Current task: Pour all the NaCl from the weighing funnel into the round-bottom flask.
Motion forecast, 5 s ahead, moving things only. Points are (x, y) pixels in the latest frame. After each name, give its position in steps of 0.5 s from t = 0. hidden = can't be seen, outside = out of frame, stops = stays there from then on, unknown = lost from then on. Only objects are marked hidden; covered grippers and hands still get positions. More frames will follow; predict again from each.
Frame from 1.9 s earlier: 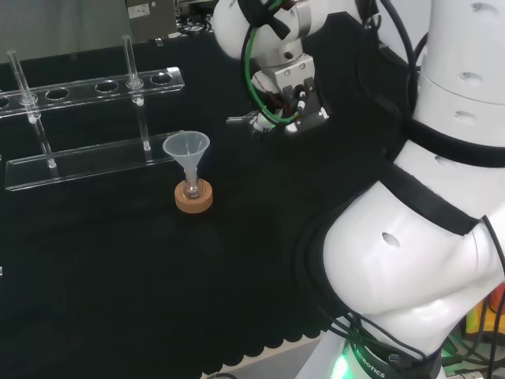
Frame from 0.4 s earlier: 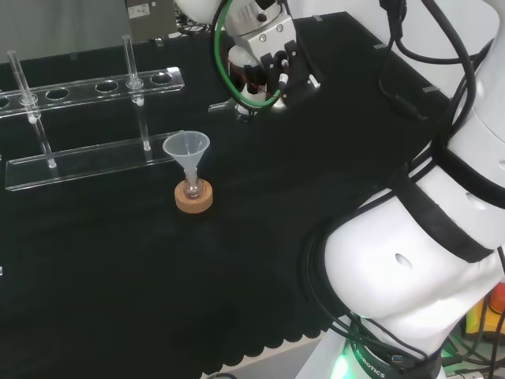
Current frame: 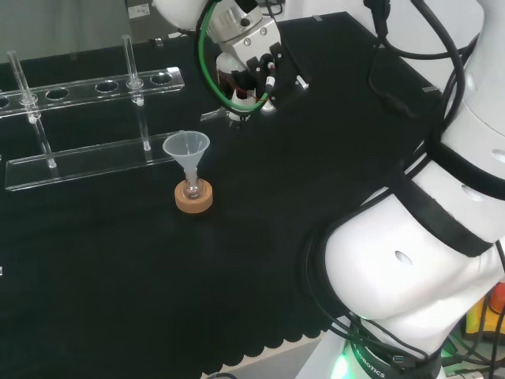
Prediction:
clear glass weighing funnel: (224, 112) (220, 117) (218, 118) (217, 122) (220, 124) (218, 126) (212, 129) (210, 130) (207, 132) stops
robot's hand: (243, 116) (239, 120) (236, 121) (238, 122) (239, 125) (233, 127) (230, 126) (229, 124) (226, 123) (225, 122) (221, 122)

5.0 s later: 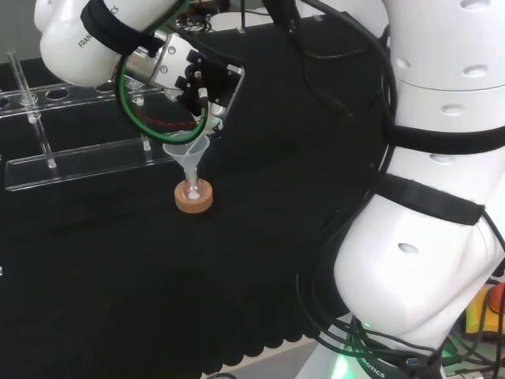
clear glass weighing funnel: (204, 132) (205, 131) (203, 132) (200, 131) (198, 133) (196, 134) (196, 131) (196, 129) (196, 125) (199, 114) (203, 100)
robot's hand: (221, 122) (222, 120) (221, 119) (217, 116) (214, 119) (210, 117) (210, 109) (210, 109) (211, 108) (215, 99) (221, 90)

